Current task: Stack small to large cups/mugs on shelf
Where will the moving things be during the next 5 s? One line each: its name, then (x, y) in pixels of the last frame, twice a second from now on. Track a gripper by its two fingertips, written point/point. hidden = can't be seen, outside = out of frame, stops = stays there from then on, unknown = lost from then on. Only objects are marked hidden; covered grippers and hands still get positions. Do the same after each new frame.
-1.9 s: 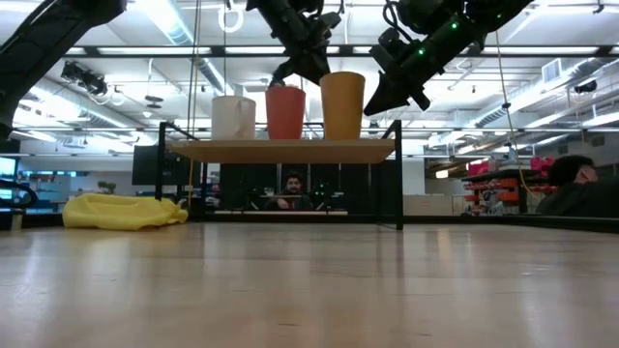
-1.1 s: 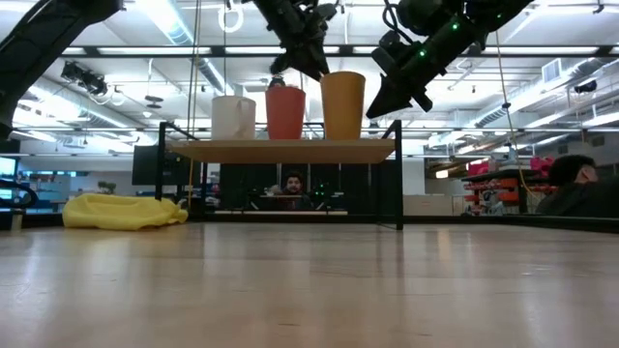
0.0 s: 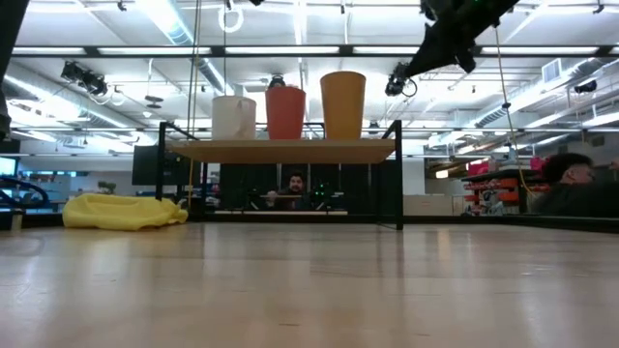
robot's left gripper: (259, 5)/(263, 1) outside (247, 10)/(250, 9) outside outside outside outside (197, 21)/(195, 13) (183, 8)/outside outside outside
robot's right gripper: (406, 74)/(406, 74) (421, 64)/(421, 64) (431, 41)/(431, 42) (436, 38)/(436, 40) (445, 39)/(445, 41) (449, 13)/(448, 15) outside/(447, 1) outside outside outside outside

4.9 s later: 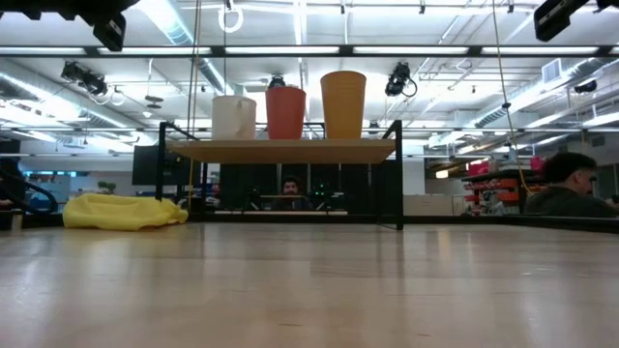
robot's left gripper: outside outside outside (135, 17)/(129, 9) (138, 39)/(131, 31) (135, 73)/(127, 68) stops
robot's right gripper: outside outside outside outside outside/(547, 2) (561, 26)/(556, 29) (561, 38)/(557, 41) stops

